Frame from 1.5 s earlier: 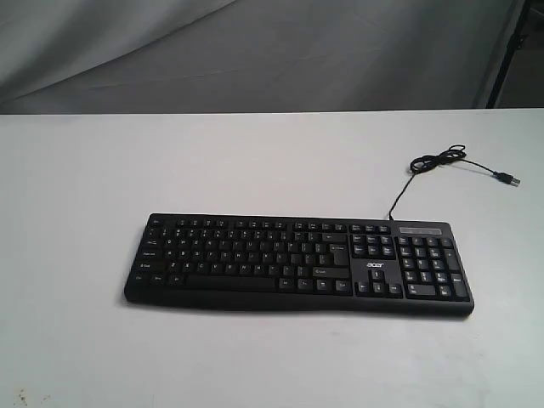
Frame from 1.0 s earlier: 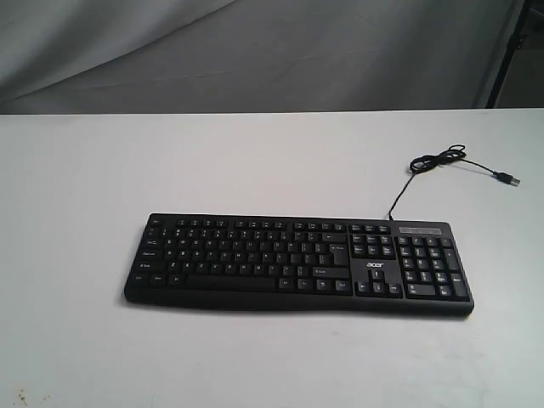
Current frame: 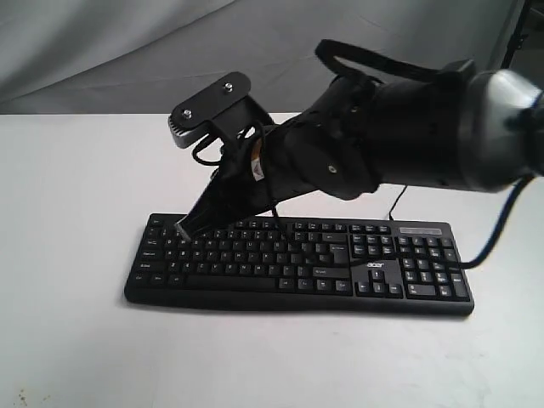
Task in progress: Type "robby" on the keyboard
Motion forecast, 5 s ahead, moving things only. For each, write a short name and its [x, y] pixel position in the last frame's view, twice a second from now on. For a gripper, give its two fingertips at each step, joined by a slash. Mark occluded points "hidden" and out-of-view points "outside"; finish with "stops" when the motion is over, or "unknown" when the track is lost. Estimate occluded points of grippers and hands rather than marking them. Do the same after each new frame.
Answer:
robot's right gripper: [222, 194]/[222, 194] [203, 201]/[203, 201] [204, 212]/[204, 212] [202, 227]/[202, 227] [204, 238]/[204, 238] [207, 232]/[207, 232] [207, 234]/[207, 234] [210, 235]/[210, 235] [274, 225]/[274, 225] [274, 233]/[274, 233] [274, 236]/[274, 236]

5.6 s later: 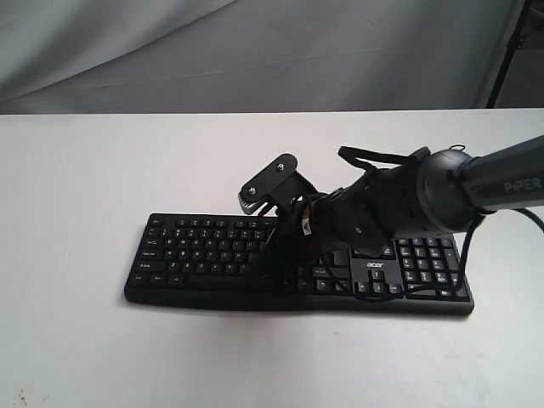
robot's right gripper: [275, 244]/[275, 244] [260, 233]/[260, 233] [226, 247]/[226, 247] [222, 264]/[222, 264] [223, 266]/[223, 266] [222, 262]/[222, 262] [227, 267]/[227, 267] [222, 233]/[222, 233] [240, 219]/[240, 219] [229, 233]/[229, 233] [229, 235]/[229, 235]

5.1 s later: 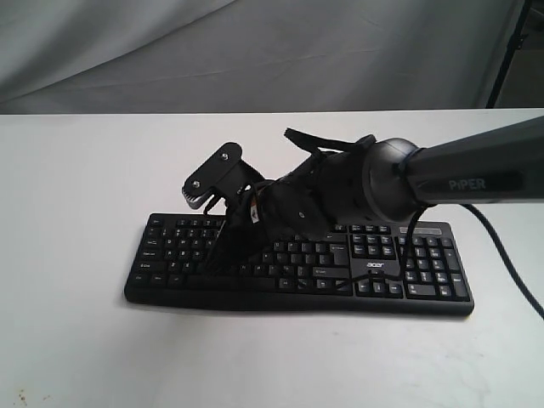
robot's right gripper: [229, 236]/[229, 236] [231, 246]/[231, 246] [237, 214]/[237, 214] [294, 238]/[294, 238] [294, 236]/[294, 236] [510, 157]/[510, 157] outside outside outside stops

